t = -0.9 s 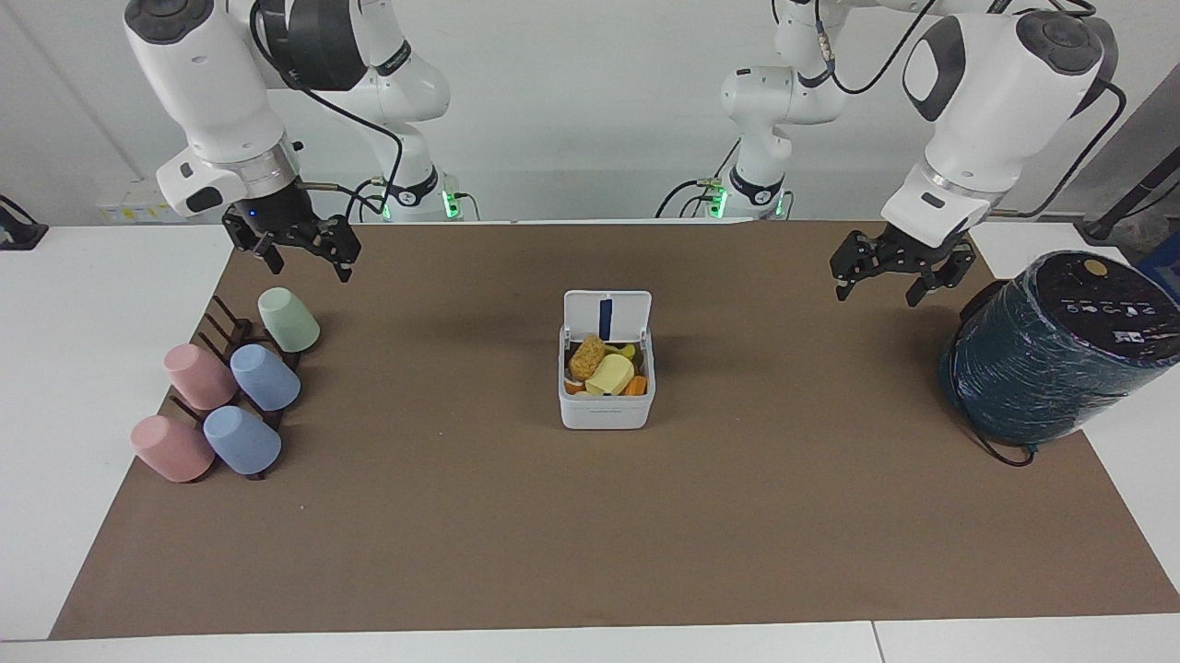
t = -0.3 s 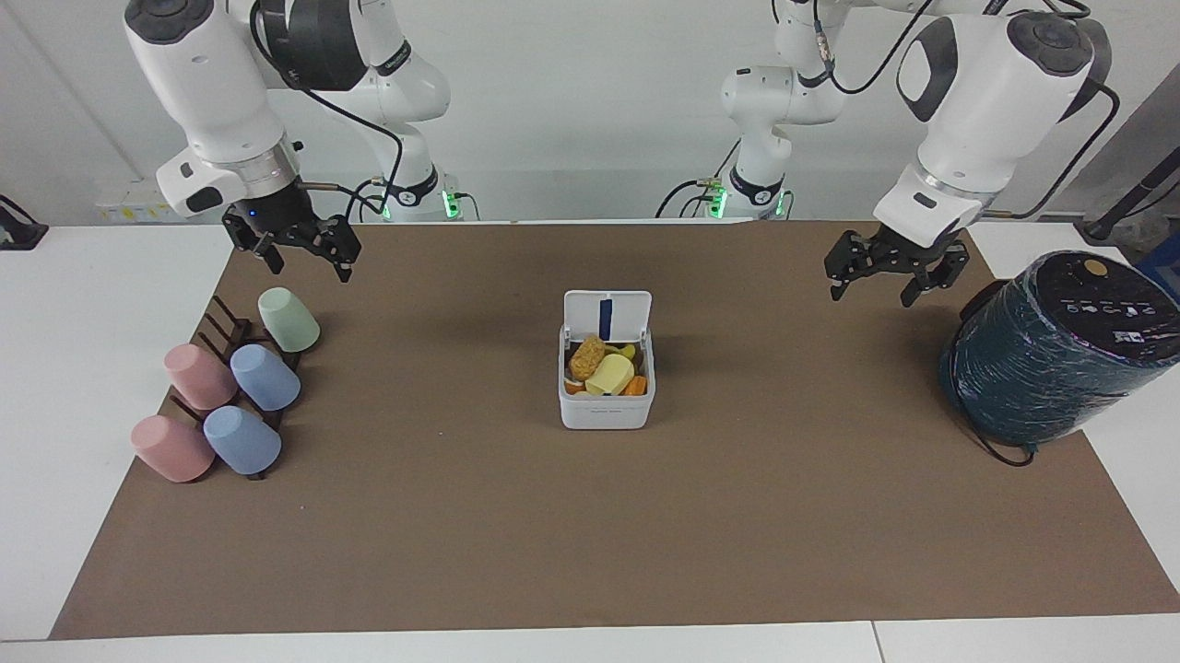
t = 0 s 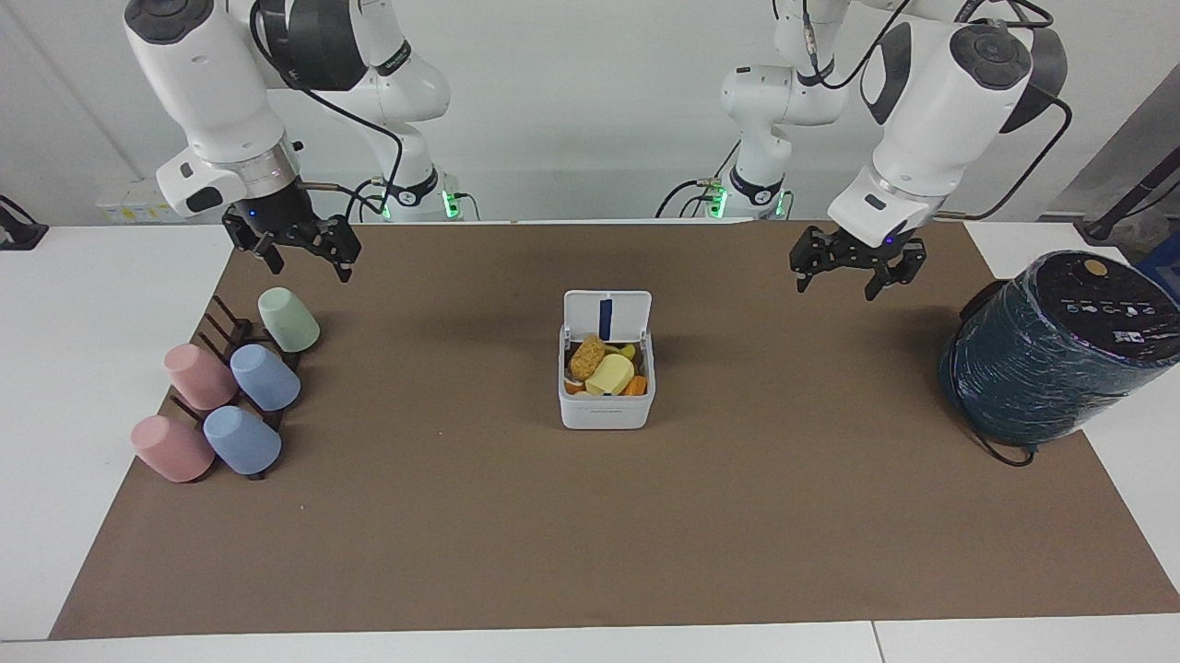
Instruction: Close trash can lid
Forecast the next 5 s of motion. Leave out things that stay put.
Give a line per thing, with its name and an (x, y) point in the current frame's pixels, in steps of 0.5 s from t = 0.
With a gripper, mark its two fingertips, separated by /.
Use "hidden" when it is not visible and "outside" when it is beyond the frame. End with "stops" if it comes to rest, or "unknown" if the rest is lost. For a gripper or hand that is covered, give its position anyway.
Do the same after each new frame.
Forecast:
white trash can lid: (607, 315) (607, 315) (607, 315) (607, 315) (607, 328) (607, 345) (605, 358) stops
robot's left gripper: (806, 287)/(870, 294) (734, 267)/(765, 270) (664, 252)/(671, 252) (619, 275)/(620, 275) (610, 316)/(610, 316) (620, 351)/(620, 351) (611, 378)/(612, 378) (613, 395)/(613, 395) (599, 390)/(617, 390) (657, 349)/(717, 349) (813, 310)/(882, 319)

